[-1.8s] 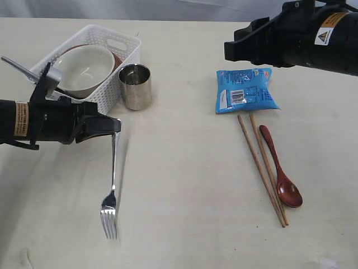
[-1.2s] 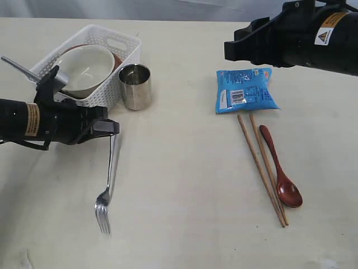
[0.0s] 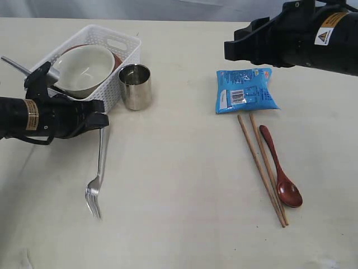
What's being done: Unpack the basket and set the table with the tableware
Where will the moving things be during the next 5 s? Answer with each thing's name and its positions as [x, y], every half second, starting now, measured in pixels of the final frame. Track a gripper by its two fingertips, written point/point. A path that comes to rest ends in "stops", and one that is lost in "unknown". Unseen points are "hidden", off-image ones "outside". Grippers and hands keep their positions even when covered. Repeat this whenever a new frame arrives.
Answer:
silver table knife: [44, 82] [44, 82] [44, 82] [44, 82] [44, 82] [44, 82] [44, 82] [44, 81] [44, 79] [45, 77] [52, 64]
white bowl: [83, 71] [83, 71] [83, 71] [83, 71] [83, 71] [83, 71] [83, 71] [82, 72] [79, 74] [77, 76] [82, 74]
brown plate: [89, 71] [89, 71] [89, 71] [89, 71] [89, 71] [89, 71] [89, 71] [89, 72] [88, 74] [87, 76] [84, 78]
white plastic basket: [85, 75] [85, 75] [85, 75] [85, 75] [85, 75] [85, 75] [85, 75] [84, 76] [81, 79] [77, 82] [76, 83]
robot's left gripper: [106, 122]/[107, 122] [100, 125]/[112, 120] [122, 129]/[132, 125] [140, 115]/[146, 113] [41, 31]/[70, 30] outside/[25, 44] outside/[15, 50] outside/[28, 61] [19, 68]/[36, 63] [24, 62]/[30, 60] [37, 24]/[39, 23]
robot's right gripper: [236, 38]/[256, 34] [236, 41]/[256, 37] [237, 46]/[257, 42] [237, 46]/[257, 42] [235, 37]/[255, 33] stops

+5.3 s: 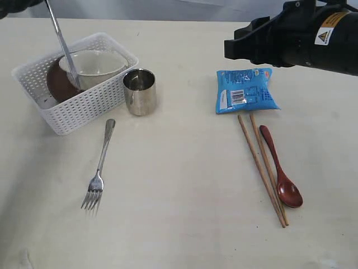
silver fork: [100, 167] [100, 167] [100, 167] [100, 167] [100, 167] [100, 167] [103, 167] [114, 167] [121, 166] stops
silver table knife: [64, 46] [97, 52] [81, 123] [74, 166] [76, 175] [78, 178] [93, 177] [102, 174] [104, 169] [93, 167] [91, 169]
white bowl: [93, 71] [87, 70] stops
robot's left gripper: outside outside [79, 80]/[81, 79] [86, 133]/[88, 132] [89, 131]/[92, 131] [94, 141]/[97, 140] [108, 141]/[111, 140] [123, 139]/[126, 139] [117, 130]/[120, 130] [105, 129]/[107, 128] [101, 135]/[116, 132]
robot's right gripper: [236, 38]/[256, 34] [236, 40]/[256, 37] [237, 46]/[257, 42] stops

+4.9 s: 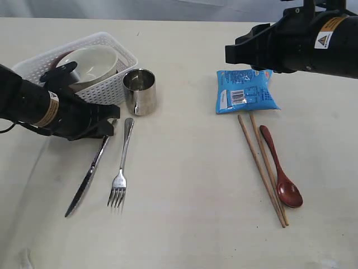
robot's left gripper: [102, 135]/[113, 132] [100, 131]/[117, 128] [112, 132]/[125, 132] [117, 135]/[118, 135] [115, 140]/[115, 140] [114, 138]/[114, 138] [120, 110]/[121, 110] [78, 47]/[79, 47] [102, 53]/[121, 57] [100, 62]/[116, 65] [103, 66]/[120, 70]

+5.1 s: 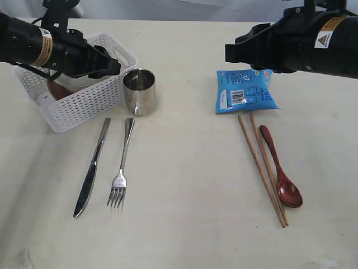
white bowl: [83, 68] [81, 68] [81, 68] [85, 63] [97, 50] [108, 37] [144, 88] [180, 140] [189, 151] stops
brown plate: [82, 77] [82, 77] [82, 77] [83, 79] [84, 82] [85, 86] stops
white plastic basket: [76, 82] [76, 82] [76, 82] [76, 83] [77, 86] [78, 90] stops
robot's left gripper: [103, 66]/[120, 70] [73, 32]/[92, 33] [44, 65]/[63, 62] [53, 76]/[64, 74] [66, 64]/[68, 63] [92, 34]/[93, 33] [155, 109]/[157, 109] [163, 141]/[165, 141] [154, 106]/[174, 112] [59, 53]/[84, 54] [51, 86]/[74, 83]

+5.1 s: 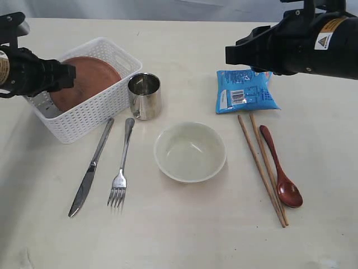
brown plate: [85, 86] [84, 85] [84, 82] [89, 71] [88, 38] [118, 24] [164, 30] [174, 25] [179, 25] [182, 29] [185, 35]
white plastic basket: [78, 90] [77, 89] [77, 86] [79, 82] stops
robot's left gripper: [50, 84]/[72, 82] [42, 77]/[65, 76] [56, 78]/[77, 77] [66, 62]/[75, 61] [64, 11]/[70, 10] outside [145, 7]/[150, 5] [154, 5]/[158, 3] outside [164, 4]/[168, 2] [165, 11]/[173, 5]
robot's right gripper: [237, 48]/[257, 45] [237, 48]/[257, 45] [237, 48]/[257, 45] [237, 46]/[257, 44] [237, 46]/[257, 44] [238, 48]/[258, 44] [285, 28]/[306, 24] [338, 2]/outside [297, 27]/[314, 26] [225, 17]/[234, 28] [206, 26]/[208, 29]

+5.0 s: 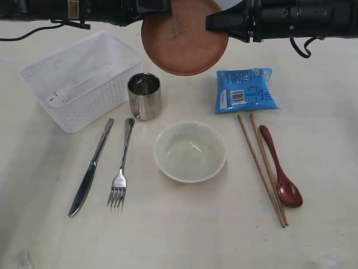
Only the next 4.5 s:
brown plate: [185, 35] [207, 57] [199, 76] [193, 84] [190, 89] stops
robot's left gripper: [165, 11]/[173, 5] [144, 17]/[162, 3] [147, 22]/[164, 11] [147, 25]/[164, 15] [120, 13]/[140, 15] [71, 27]/[96, 34] [84, 38]/[97, 42] [91, 40]/[92, 40] stops
robot's right gripper: [206, 26]/[208, 29] [231, 47]/[235, 50] [212, 72]/[218, 75] [207, 83]/[221, 90] [220, 52]/[238, 60] [219, 34]/[238, 38] [207, 41]/[227, 43] [155, 71]/[177, 61] [143, 82]/[163, 73] [147, 81]/[150, 80]

